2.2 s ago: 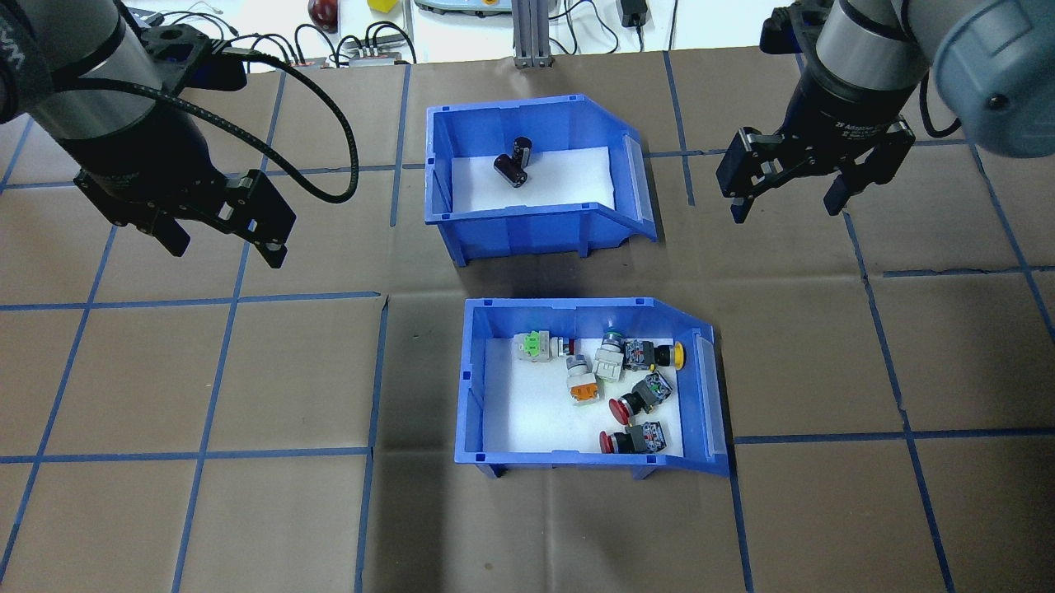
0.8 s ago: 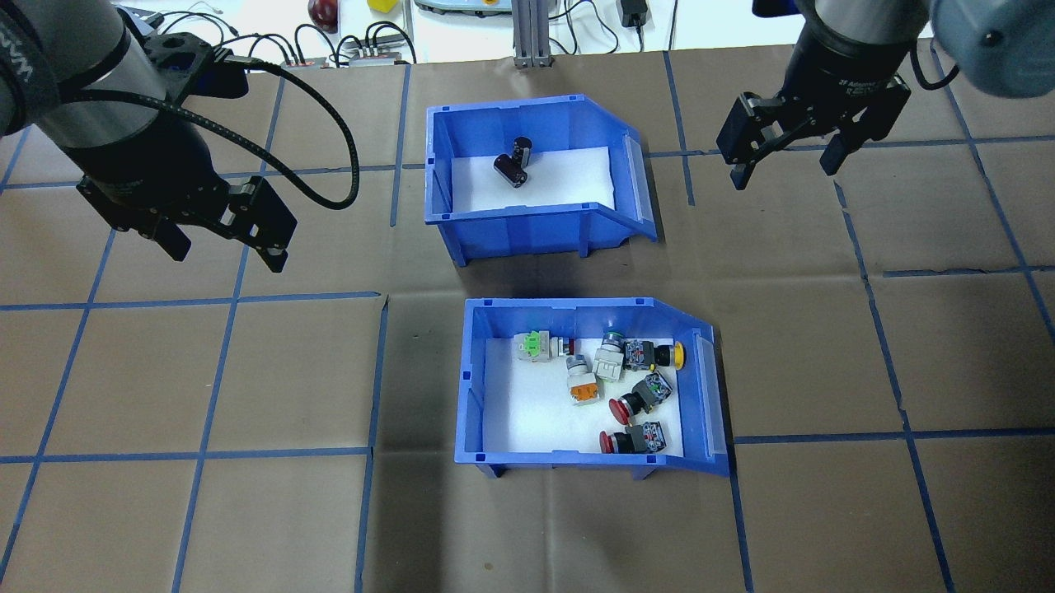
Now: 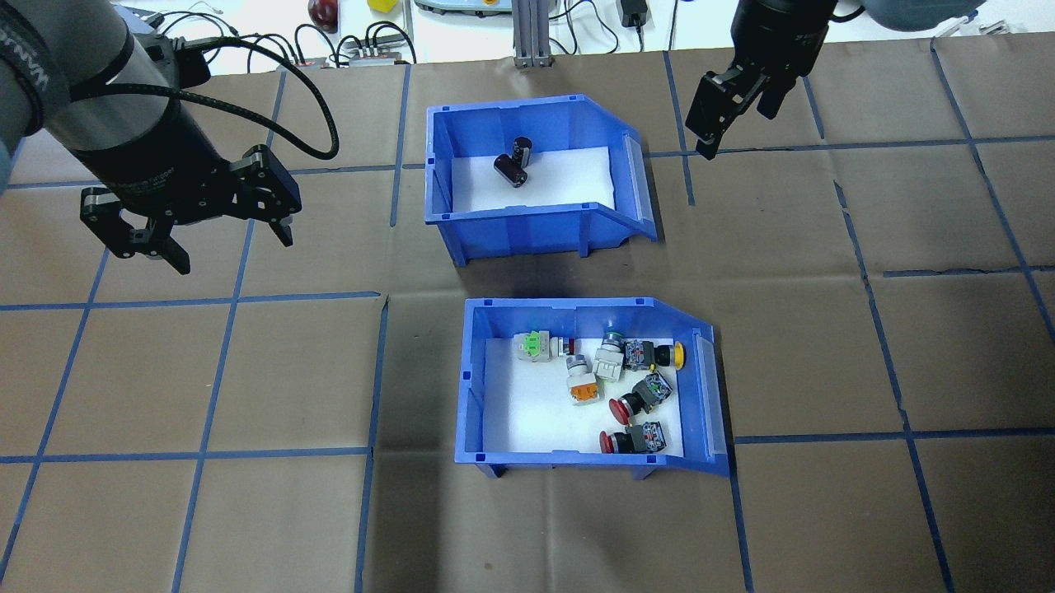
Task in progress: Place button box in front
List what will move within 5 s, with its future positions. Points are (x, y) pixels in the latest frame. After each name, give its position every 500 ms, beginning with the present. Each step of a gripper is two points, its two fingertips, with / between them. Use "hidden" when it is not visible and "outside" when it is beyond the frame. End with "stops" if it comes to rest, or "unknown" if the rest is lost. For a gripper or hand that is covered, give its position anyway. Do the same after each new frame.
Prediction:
blue bin with push buttons: (590, 385) (590, 385) (590, 385) (590, 385) (590, 385) (590, 385) (590, 385) (590, 385) (581, 378) (532, 334) (499, 261)
blue bin with black capacitors: (537, 178) (537, 178) (537, 178) (537, 178) (537, 178) (537, 178) (537, 178) (537, 155) (572, 115) (678, 80) (806, 73)
left gripper: (185, 270)/(288, 242) (280, 340)/(360, 283) (400, 428)/(447, 341) (467, 476)/(492, 379) (502, 489)/(513, 393) (537, 500)/(534, 408) (541, 501)/(537, 427) (545, 494)/(542, 454) (539, 482)/(538, 458) (490, 438)/(490, 416) (457, 353)/(457, 332)
right gripper: (705, 156)/(767, 115) (642, 169)/(684, 115) (562, 184)/(580, 117) (517, 198)/(524, 126) (510, 217)/(513, 145) (514, 241)/(513, 172) (514, 236)/(513, 191) (513, 210)/(512, 186) (550, 170)/(549, 148) (672, 129)/(669, 108) (823, 120)/(820, 99)

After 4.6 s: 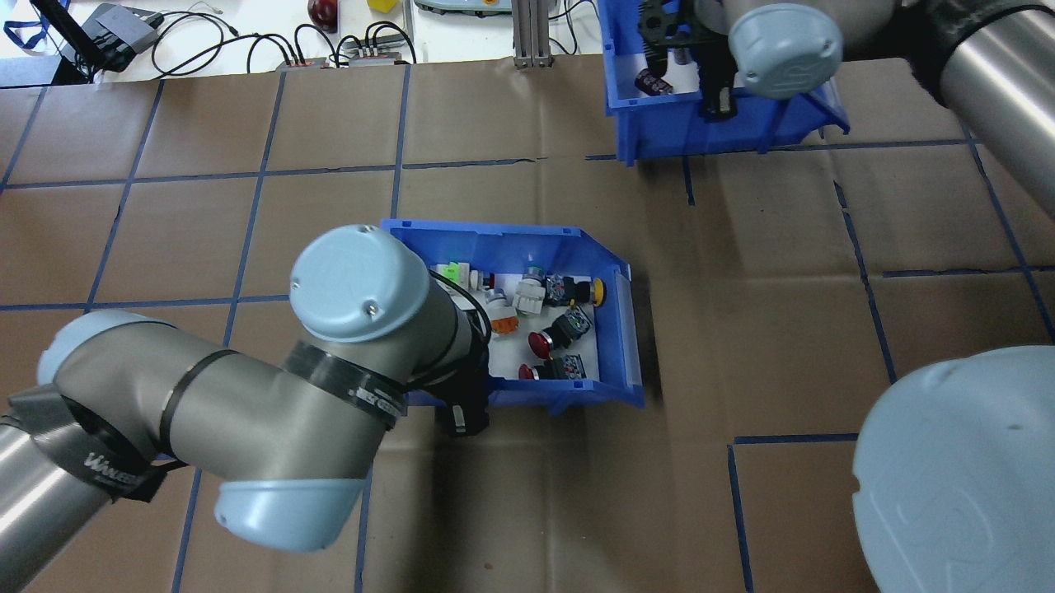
blue bin with push buttons: (511, 315) (494, 241) (524, 211) (547, 190) (542, 183) (540, 183) (534, 181) stops
blue bin with black capacitors: (719, 71) (838, 74) (864, 128) (873, 182) (867, 212) (865, 229) (862, 242) (846, 280) (819, 316) (766, 334) (713, 334)
left gripper: (468, 418)/(468, 397) (453, 328)/(453, 308) (485, 284)/(484, 264) (511, 253)/(508, 233) (508, 245)/(504, 227) (510, 233)/(508, 215) (499, 229)/(513, 191) (464, 241)/(498, 194) (397, 265)/(464, 218) (312, 288)/(409, 272) (266, 294)/(370, 299)
right gripper: (719, 117)/(715, 96) (862, 121)/(859, 100) (907, 177)/(904, 155) (930, 233)/(926, 211) (920, 269)/(917, 247) (913, 292)/(911, 270) (908, 310)/(907, 288) (889, 365)/(888, 343) (855, 413)/(854, 389) (783, 438)/(783, 413) (715, 445)/(715, 421)

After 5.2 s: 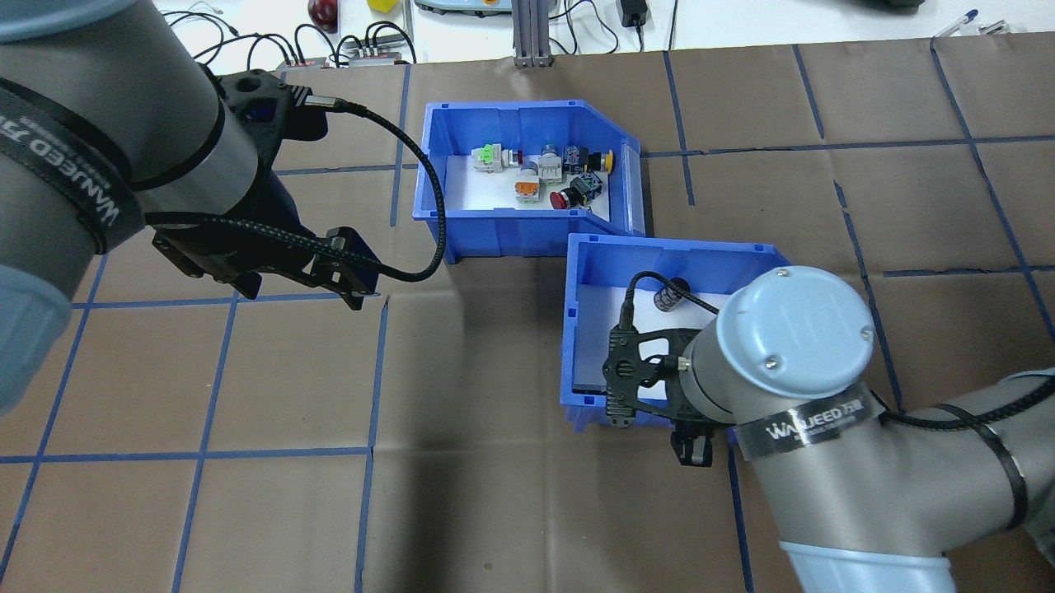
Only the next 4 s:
blue bin with black capacitors: (694, 333) (618, 348) (603, 359) (601, 372) stops
left gripper: (251, 296)/(356, 306) (205, 298)/(314, 303) (205, 296)/(310, 294) (211, 289)/(311, 283) (219, 286)/(316, 278) (222, 285)/(318, 278) (221, 293)/(318, 287) (221, 301)/(318, 294) (222, 307)/(320, 299)
right gripper: (692, 446)/(692, 422) (605, 455)/(605, 431) (588, 463)/(588, 430) (587, 472)/(587, 416) (617, 484)/(619, 395) (676, 416)/(695, 327) (720, 298)/(781, 241) (720, 236)/(807, 215) (746, 211)/(840, 207)

